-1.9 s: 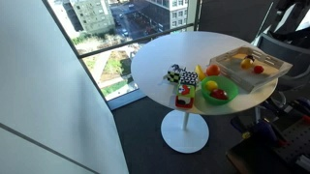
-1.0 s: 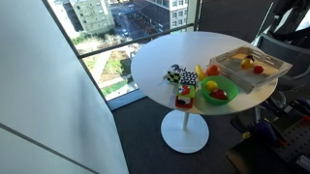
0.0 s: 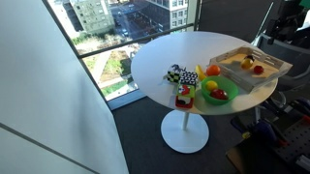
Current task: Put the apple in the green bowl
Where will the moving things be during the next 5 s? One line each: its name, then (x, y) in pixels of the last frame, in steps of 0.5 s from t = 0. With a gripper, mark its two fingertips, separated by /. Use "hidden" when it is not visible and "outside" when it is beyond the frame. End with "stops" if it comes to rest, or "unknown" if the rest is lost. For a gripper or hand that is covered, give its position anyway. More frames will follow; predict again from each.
gripper: (289, 40)/(271, 44) (283, 43)/(266, 48) (278, 47)/(261, 52) (273, 50)/(256, 54) (267, 53)/(250, 57) (262, 56)/(246, 60) (260, 58)/(244, 61) (260, 59)/(244, 62) (257, 60)/(241, 64) (252, 63)/(239, 66) (251, 63)/(240, 66)

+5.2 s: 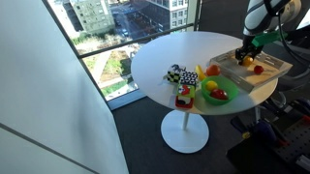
yellow apple: (247, 61) (245, 56) (244, 54) (243, 53) (244, 55) (244, 60) (241, 65) (239, 68) (239, 69) (238, 69) (234, 72)
gripper: (251, 62)/(241, 65) (249, 56)/(239, 59) (247, 53)/(237, 57) (246, 53)/(236, 58) (247, 53)/(239, 60) (246, 58)/(239, 66) (241, 64)/(235, 72) (240, 66)/(235, 75) (240, 66)/(235, 75) (240, 67)/(235, 76) (235, 68)/(230, 78)

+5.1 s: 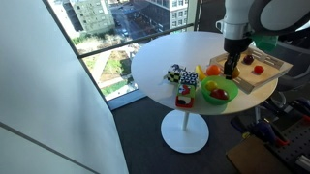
yellow apple: (233, 73) (223, 79) (222, 83) (225, 84) stops
gripper: (234, 69)/(229, 78) (225, 75)/(220, 84) (223, 79)/(219, 88) (224, 76)/(218, 89) (223, 72)/(216, 84) (229, 66)/(220, 78) (235, 65)/(223, 74) (239, 63)/(225, 71) (239, 64)/(225, 72) (239, 62)/(224, 70) (244, 53)/(229, 61)

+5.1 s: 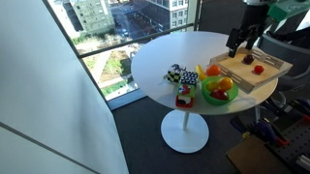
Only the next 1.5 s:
gripper: (248, 50)/(232, 57) (266, 38)/(247, 46) (277, 31)/(257, 38) (277, 30)/(258, 38)

